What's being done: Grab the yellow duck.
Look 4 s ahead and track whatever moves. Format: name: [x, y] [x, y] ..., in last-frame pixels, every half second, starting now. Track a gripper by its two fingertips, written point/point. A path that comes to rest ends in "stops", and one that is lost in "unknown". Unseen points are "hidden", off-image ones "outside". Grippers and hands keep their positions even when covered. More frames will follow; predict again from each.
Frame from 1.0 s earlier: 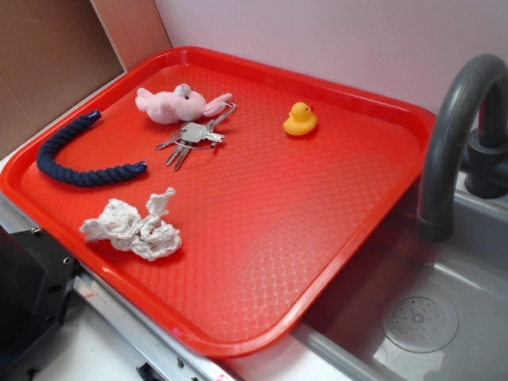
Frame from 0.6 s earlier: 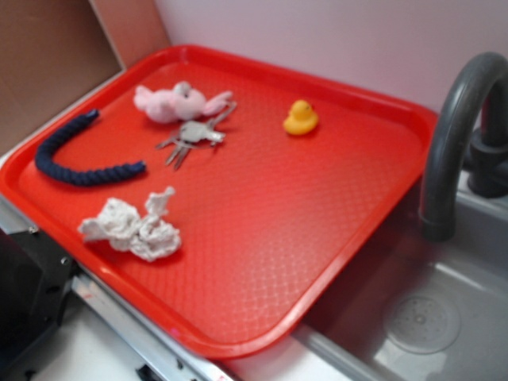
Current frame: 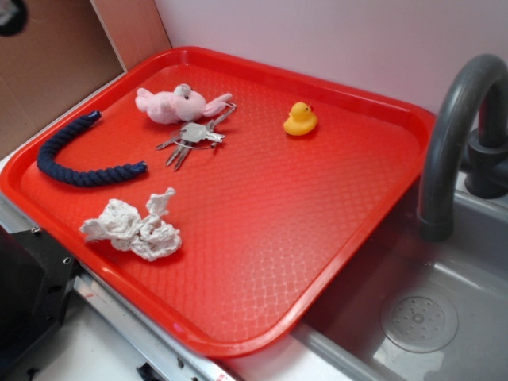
yellow rubber duck: [300, 119] [300, 119] [300, 119] [300, 119] [300, 119] [300, 119] [285, 110] [267, 100] [248, 89]
robot's right gripper: outside/[7, 17] [89, 16]/[125, 35] [200, 54]/[228, 80] [229, 83]/[262, 116] [255, 96]/[288, 127] [274, 99]/[306, 126] [285, 110]/[315, 138] [291, 111]/[314, 131] [236, 86]/[265, 99]

